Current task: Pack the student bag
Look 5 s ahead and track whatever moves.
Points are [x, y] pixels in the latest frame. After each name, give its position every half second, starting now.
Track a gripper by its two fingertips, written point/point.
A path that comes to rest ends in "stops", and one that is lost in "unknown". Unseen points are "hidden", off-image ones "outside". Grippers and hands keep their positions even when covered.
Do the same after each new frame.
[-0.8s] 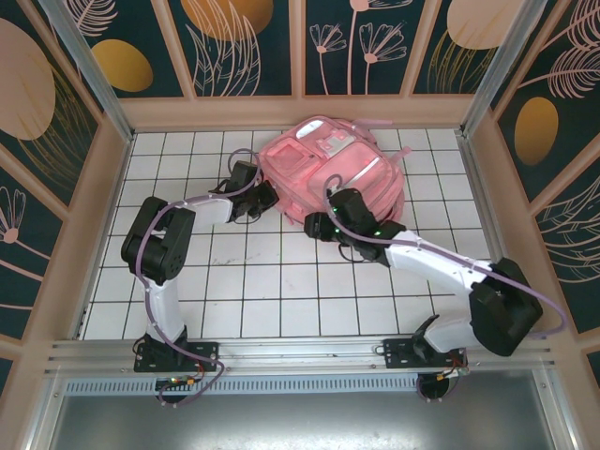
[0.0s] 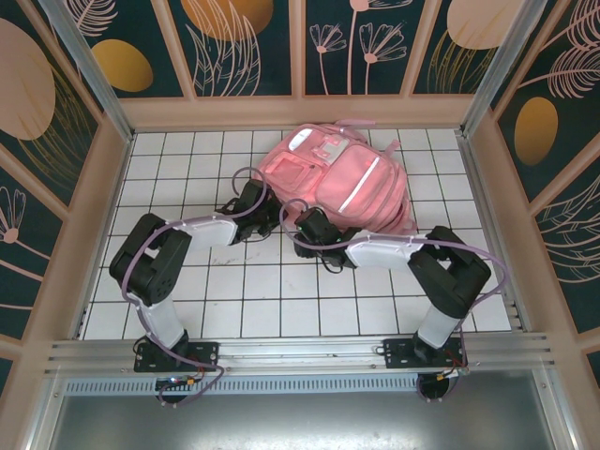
pink backpack: [335, 180] [333, 179] [332, 178] [331, 177] [310, 181] [293, 181] [292, 179] [292, 179] [279, 182] [267, 186] [260, 187]
robot's left gripper: [283, 213]/[283, 213] [285, 211]/[285, 211] [284, 211]/[284, 211] [271, 206]/[272, 206] [242, 194]/[242, 193] [221, 195]/[230, 186] [253, 233]/[263, 222] [285, 230]/[292, 221] [274, 225]/[274, 225] [217, 224]/[217, 224] [181, 208]/[192, 195]
robot's right gripper: [301, 241]/[314, 239] [300, 233]/[310, 232] [303, 229]/[304, 229] [313, 231]/[313, 231] [344, 240]/[345, 240] [343, 237]/[343, 237] [306, 241]/[307, 241] [302, 242]/[303, 242] [312, 237]/[313, 237] [326, 228]/[326, 228] [269, 242]/[269, 242]

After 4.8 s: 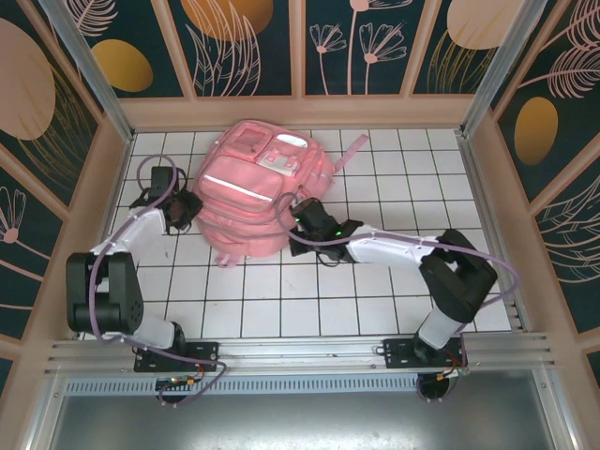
pink backpack: [260, 188] [259, 186] [259, 184] [259, 183] [259, 183] [284, 190] [288, 193] stops
robot's left gripper: [193, 210]/[196, 207] [197, 229]/[206, 214] [234, 237]/[239, 227] [231, 226]/[231, 226] [237, 224]/[237, 224] [302, 228]/[302, 228] [293, 213]/[319, 198] [175, 199]/[210, 185] [149, 220]/[180, 206] [155, 207]/[188, 199] [159, 206]/[193, 200]
robot's right gripper: [295, 236]/[295, 236] [252, 242]/[253, 241] [251, 243]/[252, 242] [286, 229]/[287, 229] [315, 210]/[316, 210] [349, 195]/[354, 195] [366, 177]/[400, 184] [400, 187]/[434, 198] [414, 201]/[446, 212] [410, 201]/[441, 208] [407, 201]/[439, 207]

